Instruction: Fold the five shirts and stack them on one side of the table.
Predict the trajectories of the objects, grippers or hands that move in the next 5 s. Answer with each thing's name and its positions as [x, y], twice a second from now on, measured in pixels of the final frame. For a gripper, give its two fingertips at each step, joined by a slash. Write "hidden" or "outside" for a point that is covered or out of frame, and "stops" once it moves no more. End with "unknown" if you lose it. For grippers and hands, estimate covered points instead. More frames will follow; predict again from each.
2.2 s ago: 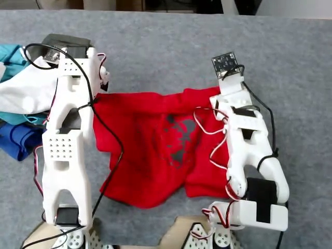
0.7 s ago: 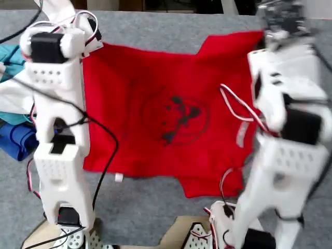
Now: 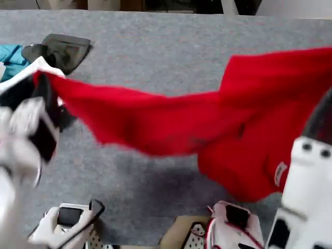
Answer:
red T-shirt: [218, 119] [203, 115] [187, 110] [172, 106] [171, 130] [170, 139] [170, 143] stops
left gripper: [35, 76]/[41, 73] [55, 68]/[61, 65] [75, 59]/[80, 57] [95, 51]/[99, 49] [93, 85]/[97, 84] [93, 130]/[98, 129] [90, 155]/[94, 154] [88, 166]/[95, 166] [84, 163]/[100, 160] [74, 143]/[88, 137] [92, 140]/[102, 133]
right gripper: [330, 86]/[331, 88] [300, 67]/[303, 67] [270, 48]/[274, 47] [240, 29]/[245, 27] [241, 74]/[246, 72] [239, 134]/[243, 131] [237, 162]/[241, 158] [237, 172]/[245, 163] [235, 172]/[257, 142] [229, 164]/[249, 135] [206, 158]/[222, 137]

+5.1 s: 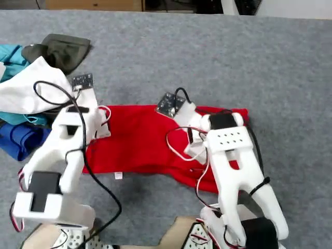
left gripper: [95, 139]/[105, 132] [95, 136]/[105, 130] [95, 136]/[105, 130] [95, 136]/[105, 130] [93, 130]/[102, 124] [88, 119]/[98, 113] [82, 114]/[92, 108] [74, 111]/[85, 105] [73, 144]/[82, 137] stops
right gripper: [201, 157]/[216, 137] [204, 175]/[218, 156] [208, 172]/[219, 149] [202, 179]/[212, 164] [212, 163]/[220, 153] [233, 125]/[239, 117] [244, 125]/[250, 117] [251, 120]/[257, 110] [223, 172]/[232, 155] [208, 192]/[214, 174] [206, 187]/[210, 181]

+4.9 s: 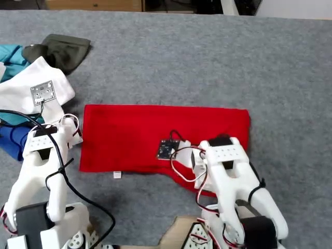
red T-shirt: [169, 145] [168, 143] [162, 135] stops
right gripper: [206, 188]/[210, 182] [204, 175]/[208, 171] [200, 136]/[204, 133] [201, 122]/[207, 116] [211, 140]/[219, 124] [205, 126]/[213, 114] [201, 118]/[210, 107] [202, 131]/[212, 115] [189, 140]/[199, 125] [181, 119]/[188, 110] [182, 120]/[190, 109]

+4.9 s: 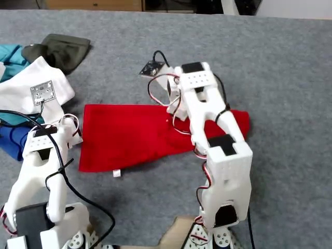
red T-shirt: [160, 133] [160, 133] [160, 133] [163, 134] [165, 136] [165, 136] [165, 136] [164, 137] [161, 137] [151, 137] [159, 135]
left gripper: [72, 145]/[81, 137] [72, 145]/[81, 137] [72, 145]/[81, 137] [72, 145]/[81, 137] [72, 145]/[81, 137] [64, 136]/[83, 127] [73, 141]/[97, 131] [78, 144]/[98, 138] [80, 144]/[93, 142] [79, 132]/[85, 131] [116, 123]/[120, 123]
right gripper: [179, 118]/[187, 107] [194, 128]/[204, 113] [219, 157]/[229, 141] [227, 156]/[234, 145] [232, 158]/[238, 150] [242, 155]/[253, 141] [244, 133]/[259, 126] [247, 126]/[263, 124] [253, 125]/[269, 125] [265, 124]/[280, 126] [272, 123]/[287, 126]

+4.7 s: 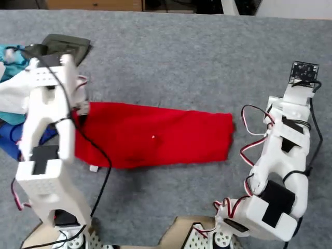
red T-shirt: [147, 136] [166, 135] [178, 133] [185, 133] [188, 135] [190, 135] stops
left gripper: [78, 124]/[82, 123] [142, 122]/[146, 122] [175, 121]/[179, 122] [196, 124]/[200, 125] [208, 130]/[213, 131] [207, 131]/[213, 132] [152, 117]/[160, 118] [98, 103]/[108, 103] [92, 135]/[103, 130] stops
right gripper: [271, 122]/[286, 126] [273, 124]/[288, 127] [273, 124]/[288, 127] [274, 124]/[289, 127] [275, 123]/[290, 126] [273, 122]/[288, 125] [261, 121]/[276, 120] [249, 120]/[265, 116] [204, 123]/[218, 113] [203, 118]/[214, 107] [218, 105]/[227, 96]

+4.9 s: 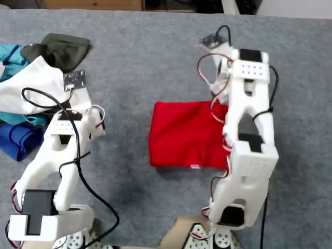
left gripper: [93, 134]/[104, 129] [93, 134]/[104, 129] [93, 134]/[104, 129] [93, 134]/[104, 129] [93, 134]/[104, 129] [93, 134]/[104, 129] [93, 134]/[104, 129] [110, 124]/[121, 120] [145, 119]/[155, 117] [152, 112]/[161, 110] [152, 118]/[162, 117]
right gripper: [220, 104]/[230, 95] [206, 109]/[216, 98] [202, 117]/[212, 106] [217, 111]/[227, 101] [221, 119]/[231, 110] [218, 145]/[228, 135] [227, 154]/[237, 144] [237, 145]/[247, 134] [230, 157]/[240, 146] [230, 161]/[240, 150] [237, 145]/[247, 134]

